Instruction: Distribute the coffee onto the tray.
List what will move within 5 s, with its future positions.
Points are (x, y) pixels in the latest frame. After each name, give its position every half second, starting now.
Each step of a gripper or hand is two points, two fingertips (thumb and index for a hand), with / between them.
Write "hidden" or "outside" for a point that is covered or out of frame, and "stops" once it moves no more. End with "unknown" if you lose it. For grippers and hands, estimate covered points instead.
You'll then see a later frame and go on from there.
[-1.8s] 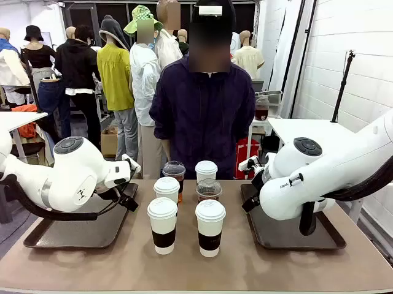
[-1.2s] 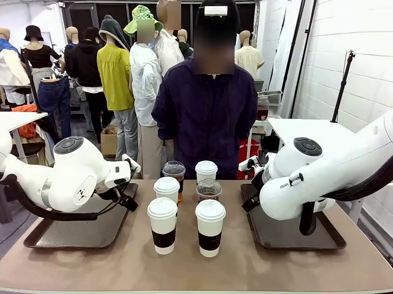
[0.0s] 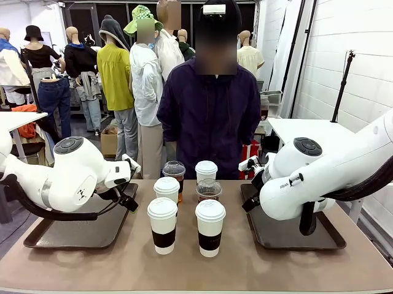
hand on the left: outside outside outside outside outside outside (175, 171)/(173, 178) (146, 171)/(139, 178) (151, 148)/(123, 160) (182, 178)/(156, 188) (180, 180)/(160, 192)
robot's left gripper: (138, 213)/(121, 202) (137, 205)/(120, 194) (132, 181)/(114, 170) (129, 175)/(111, 164) (126, 169)/(109, 159) (123, 156)/(107, 148) stops
robot's right gripper: (263, 199)/(246, 210) (262, 192)/(245, 203) (267, 173)/(251, 184) (268, 168)/(253, 179) (272, 159)/(257, 169) (272, 154)/(261, 162) (271, 155)/(260, 163) (272, 155)/(261, 163) (271, 150)/(262, 158) (259, 148)/(256, 156) (253, 150)/(250, 159)

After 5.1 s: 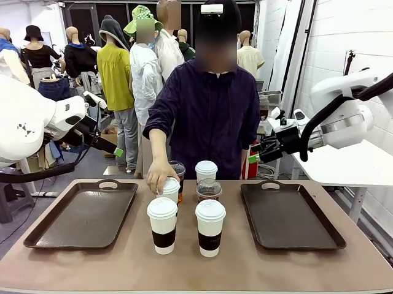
white paper cup with black sleeve: (168, 200) (154, 180) (115, 173) (86, 179) (73, 187) (71, 190) stops
hand on the left: (179, 181)/(160, 193) (165, 160)/(144, 168) (127, 154)/(105, 158) (97, 165)/(76, 162) (84, 175)/(63, 168) (82, 174)/(56, 168) (84, 173)/(54, 167) (86, 170)/(55, 166) (130, 167)/(114, 166) (164, 168)/(159, 172) (169, 175)/(165, 183)
robot's right gripper: (251, 151)/(249, 160) (251, 154)/(248, 163) (244, 154)/(244, 163) (238, 164)/(241, 175) (235, 177)/(238, 187) (231, 184)/(234, 195) (233, 186)/(235, 198) (232, 187)/(234, 198) (226, 194)/(229, 206) (221, 197)/(224, 209) (217, 199)/(221, 212)

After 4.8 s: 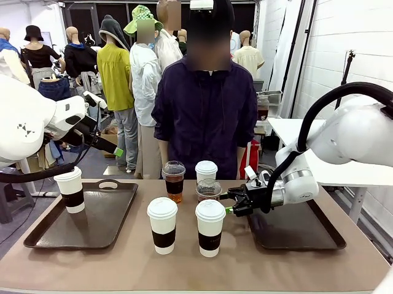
white paper cup with black sleeve: (163, 225) (163, 225) (163, 225) (163, 225) (143, 206) (124, 186) (104, 166) (79, 175) stops
clear plastic cup of iced coffee: (209, 203) (209, 203) (209, 203) (209, 203) (216, 198) (223, 193) (230, 189) (257, 189) (273, 194) (273, 203) (272, 211)
hand on the left: (168, 171)/(165, 178) (171, 181)/(165, 192) (174, 192)/(164, 206) (176, 202)/(164, 221) (156, 184)/(141, 197) (135, 165)/(117, 173) (115, 147)/(94, 149) (89, 165)/(66, 160) (90, 167)/(61, 163) (140, 164)/(123, 165) (166, 169)/(163, 175)
robot's right gripper: (219, 198)/(222, 211) (215, 200)/(218, 212) (212, 199)/(213, 212) (206, 200)/(208, 213) (205, 202)/(206, 211) (208, 200)/(208, 208) (226, 190)/(228, 197) (251, 191)/(254, 198) (267, 194)/(270, 203) (267, 203)/(271, 214) (265, 212)/(270, 223)

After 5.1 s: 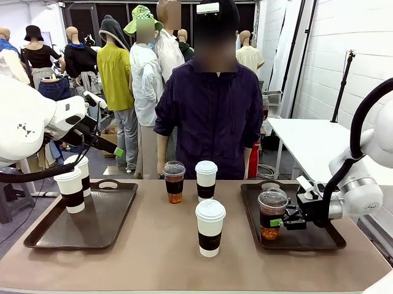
white paper cup with black sleeve: (210, 227) (210, 227) (210, 227) (210, 227) (210, 227) (210, 227) (209, 224) (208, 216) (150, 188) (93, 191) (67, 202)
hand on the left: (165, 170)/(162, 176) (165, 171)/(162, 177) (165, 171)/(162, 178) (163, 172)/(160, 179) (153, 162)/(148, 168) (171, 161)/(160, 170) (216, 185)/(201, 200) (216, 188)/(207, 204) (160, 163)/(141, 170) (107, 173)/(83, 174) (84, 186)/(62, 181)
hand on the right: (244, 173)/(244, 181) (243, 173)/(243, 180) (242, 173)/(242, 180) (239, 172)/(239, 179) (236, 170)/(237, 178) (236, 170)/(236, 177) outside outside outside outside (235, 168)/(235, 175)
robot's right gripper: (265, 212)/(270, 223) (266, 211)/(272, 224) (269, 211)/(277, 226) (282, 214)/(289, 228) (287, 214)/(294, 227) (287, 214)/(294, 227) (287, 210)/(294, 224) (286, 194)/(291, 205) (276, 176)/(281, 185) (264, 169)/(269, 178) (251, 170)/(255, 179)

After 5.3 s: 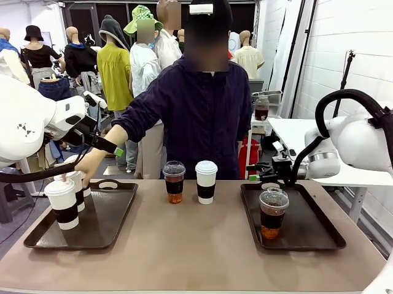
white paper cup with black sleeve: (206, 182) (206, 182) (206, 182) (206, 182) (206, 182) (206, 182) (206, 171) (206, 159) (190, 153) (170, 149) (146, 151)
hand on the left: (84, 186)/(64, 180) (158, 170)/(150, 175) (170, 169)/(167, 176) (168, 171)/(165, 178) (161, 175)/(158, 181) (161, 175)/(158, 181) (163, 169)/(159, 176) (164, 163)/(160, 171) (164, 152)/(157, 160) (164, 140)/(153, 148) (155, 135)/(141, 142)
hand on the right: (236, 167)/(236, 175) (241, 170)/(242, 177) (241, 169)/(241, 176) (238, 167)/(239, 175) (235, 165)/(239, 172) (209, 160)/(216, 172) (211, 157)/(211, 167) (212, 153)/(207, 163) (203, 150)/(197, 161) (191, 148)/(185, 159) (187, 150)/(182, 161)
robot's right gripper: (246, 169)/(249, 178) (241, 173)/(244, 182) (241, 173)/(243, 182) (241, 173)/(243, 182) (241, 173)/(243, 182) (241, 173)/(243, 182) (241, 173)/(243, 182) (241, 173)/(243, 182) (241, 173)/(243, 182) (236, 173)/(239, 182) (223, 173)/(226, 182)

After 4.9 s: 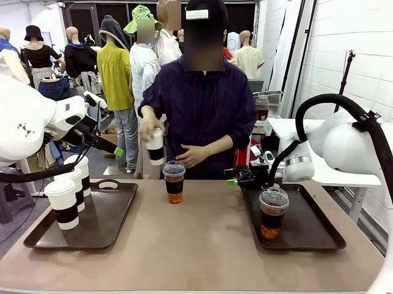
white paper cup with black sleeve: (155, 146) (109, 170) (105, 179) stops
hand on the left: (164, 130)/(150, 138) (122, 153)/(102, 157) (117, 165)/(97, 169) (142, 168)/(130, 173) (167, 170)/(163, 177) (173, 169)/(170, 176) (174, 168)/(171, 175) (174, 168)/(171, 175) outside outside outside
hand on the right: (181, 146)/(176, 158) (208, 168)/(209, 175) (236, 168)/(236, 176) (241, 169)/(241, 177) (245, 170)/(246, 178) (247, 170)/(248, 178) outside outside outside outside outside
robot's right gripper: (226, 174)/(228, 183) (215, 172)/(217, 181) (214, 172)/(216, 181) (214, 172)/(216, 181) (205, 175)/(206, 183) (197, 174)/(198, 182) (191, 177)/(191, 184) (185, 180)/(186, 187) (182, 180)/(183, 188) (179, 181)/(180, 189) (174, 181)/(175, 189)

